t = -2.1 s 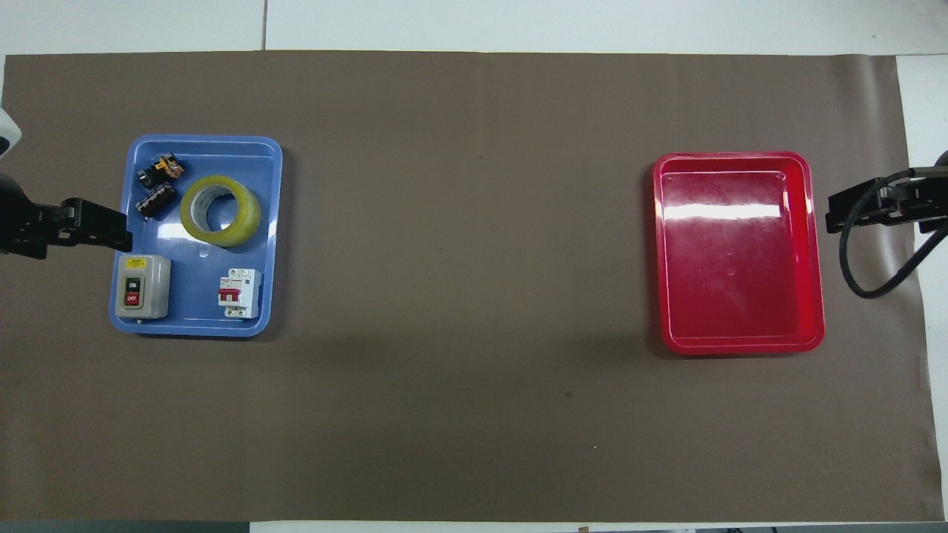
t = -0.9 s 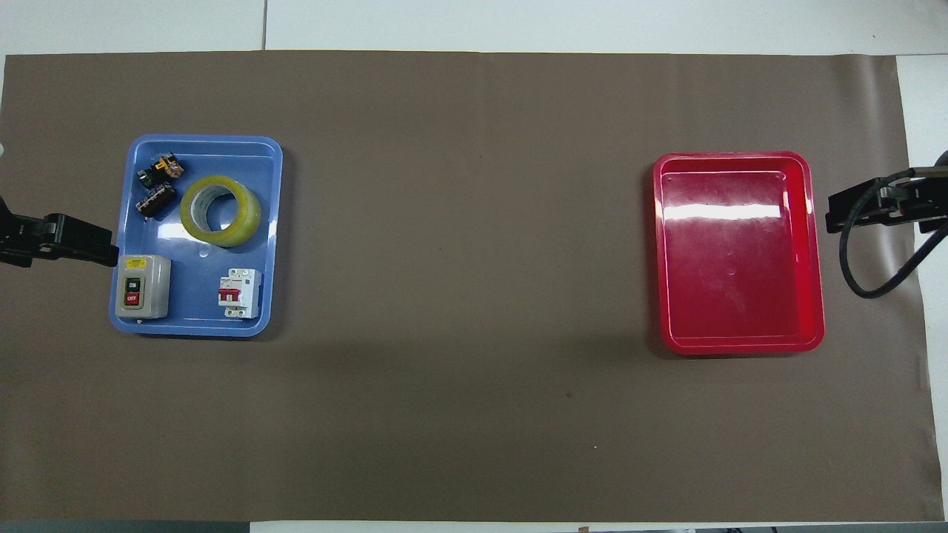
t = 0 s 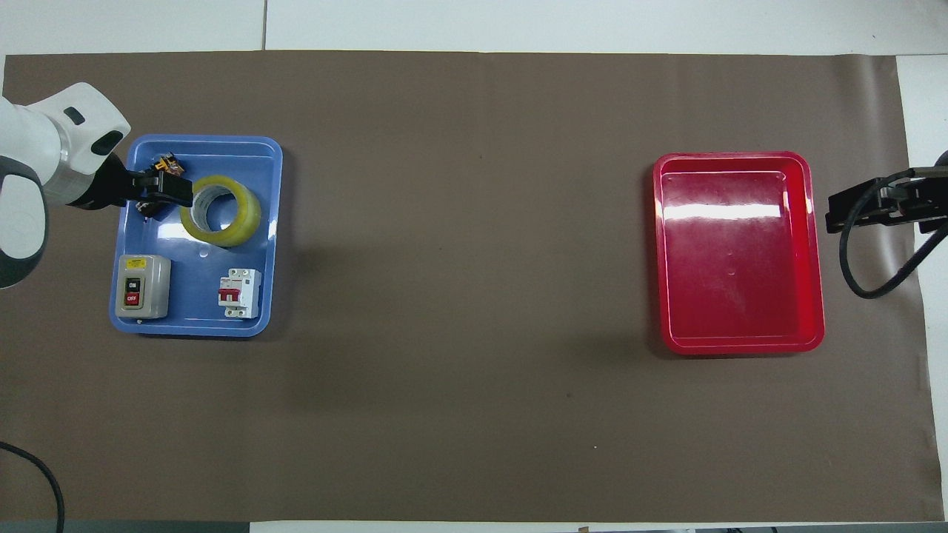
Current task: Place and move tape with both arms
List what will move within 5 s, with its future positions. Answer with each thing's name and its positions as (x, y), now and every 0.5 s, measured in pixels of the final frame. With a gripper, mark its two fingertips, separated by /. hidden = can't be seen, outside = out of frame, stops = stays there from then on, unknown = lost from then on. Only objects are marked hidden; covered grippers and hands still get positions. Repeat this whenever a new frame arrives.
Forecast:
yellow tape roll: (221, 210) (221, 210) (221, 210) (218, 210) (223, 209) (289, 213) (421, 236) (454, 255) stops
robot's left gripper: (183, 194)/(121, 194) (193, 194)/(136, 196) (209, 200)/(157, 201) (207, 204)/(174, 205) (180, 205)/(167, 205) (256, 209)/(243, 211) (397, 235)/(385, 238) (433, 254)/(422, 257) (435, 252)/(419, 255) (430, 229)/(375, 243) (330, 213)/(268, 228)
robot's right gripper: (923, 221)/(835, 221) (923, 221)/(835, 221) (923, 221)/(835, 221) (923, 221)/(835, 221) (923, 221)/(835, 221) (923, 221)/(835, 221) (923, 221)/(835, 221) (923, 221)/(835, 221) (923, 221)/(835, 221) (922, 221)/(833, 221) (821, 197)/(744, 206)

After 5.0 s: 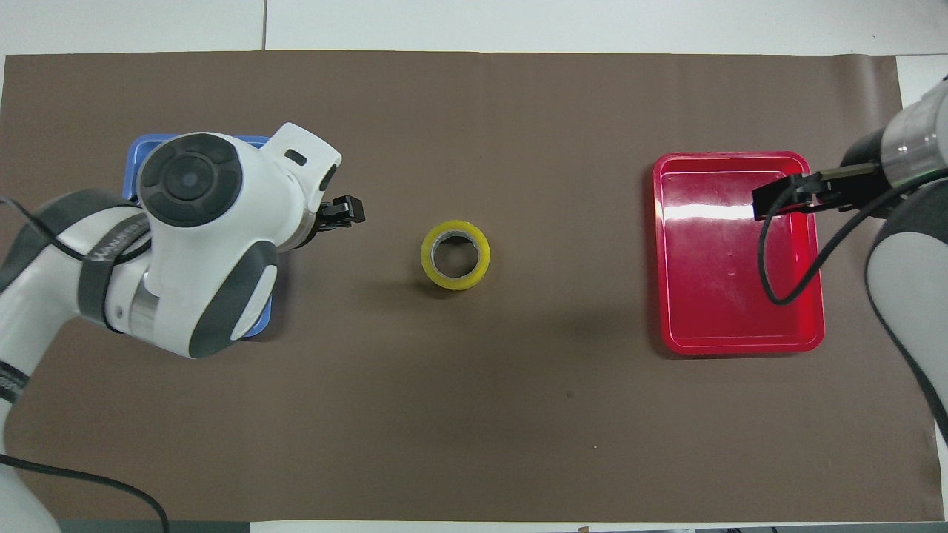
yellow tape roll: (456, 255) (456, 255) (456, 255) (456, 255) (456, 255) (459, 251) (561, 205) (687, 200) (737, 229) (740, 250) (734, 256)
robot's left gripper: (342, 215)/(280, 229) (200, 223)/(130, 233) (138, 221)/(62, 232) (117, 227)/(41, 238) (114, 229)/(38, 241) (109, 230)/(32, 241) (82, 231)/(1, 240) (86, 234)/(6, 241) stops
robot's right gripper: (841, 201)/(762, 210) (604, 189)/(541, 201) (508, 218)/(454, 229) (505, 234)/(457, 253) (495, 242)/(466, 256) (490, 242)/(479, 247) (577, 193)/(565, 197) (724, 186)/(711, 190) (782, 225)/(771, 230) (764, 241)/(753, 245) (765, 241)/(746, 248)

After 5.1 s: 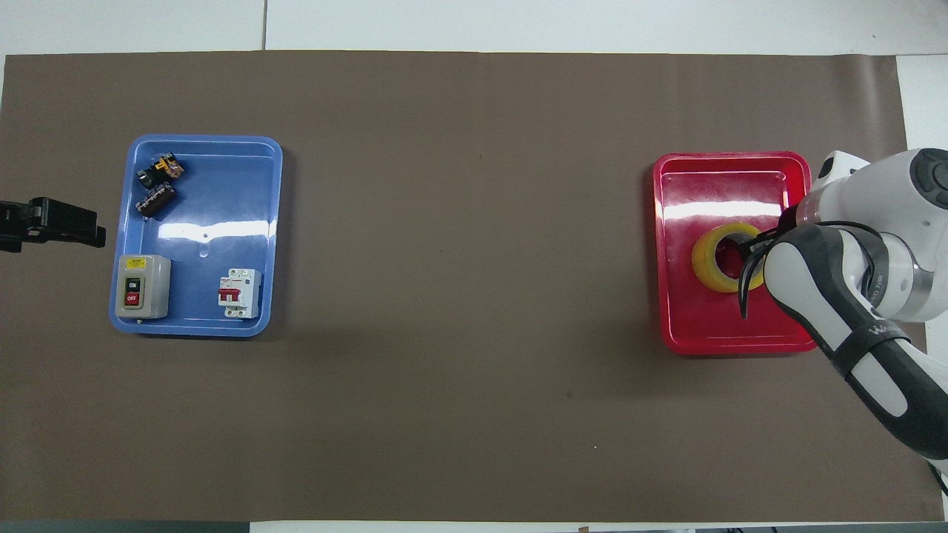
robot's right gripper: (769, 239)/(744, 249) (811, 202)/(754, 212) (855, 200)/(786, 195) (912, 222)/(826, 206) (917, 220)/(828, 210) (930, 224)/(839, 221) (927, 222)/(837, 223) (927, 222)/(837, 223) (927, 222)/(837, 223) (926, 221)/(835, 223) (935, 222)/(844, 222)

